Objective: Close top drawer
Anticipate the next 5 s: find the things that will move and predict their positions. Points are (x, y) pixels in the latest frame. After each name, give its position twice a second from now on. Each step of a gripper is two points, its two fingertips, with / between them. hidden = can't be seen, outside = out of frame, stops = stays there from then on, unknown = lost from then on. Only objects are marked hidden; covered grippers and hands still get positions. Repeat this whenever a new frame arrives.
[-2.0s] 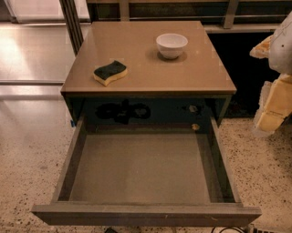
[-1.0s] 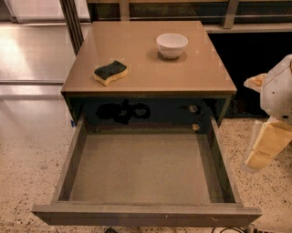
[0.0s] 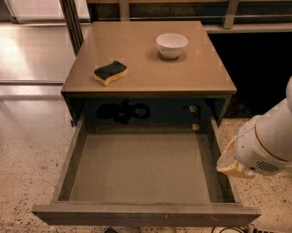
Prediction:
robot gripper with yellow fingers: (218, 164)/(217, 169) (218, 164)/(217, 169) (217, 171)/(216, 177) (213, 184)/(213, 190) (204, 203)/(204, 208) (196, 222)/(196, 227) (194, 231)/(195, 231) (190, 231)/(190, 231) (185, 231)/(186, 231) (180, 228)/(181, 230) (175, 224)/(175, 228)

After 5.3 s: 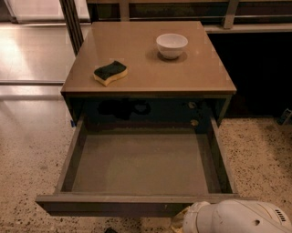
grey top drawer: (146, 160) (146, 159) (146, 157) (147, 147) (147, 143) (147, 141) (147, 132) (147, 132) (147, 130) (147, 127) (147, 125)
robot gripper with yellow fingers: (172, 221)/(172, 226) (173, 217)/(173, 222) (174, 212)/(174, 216) (176, 199)/(176, 204) (179, 190)/(179, 194) (184, 183)/(184, 187) (188, 173)/(188, 177) (188, 172)/(188, 176) (186, 167)/(185, 171) (183, 165)/(182, 168) (182, 162)/(182, 165)

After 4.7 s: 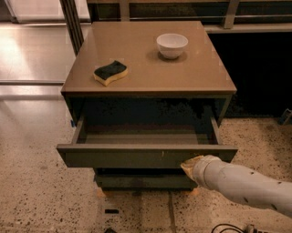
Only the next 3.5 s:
grey top drawer: (147, 127) (147, 124) (148, 121) (148, 118) (148, 114) (148, 110) (148, 108) (147, 105)
robot gripper with yellow fingers: (182, 164)/(181, 167) (182, 161)/(182, 164) (183, 158)/(183, 161) (183, 154)/(183, 157) (183, 146)/(183, 149) (183, 139)/(183, 142) (184, 132)/(184, 136) (184, 126)/(183, 129)

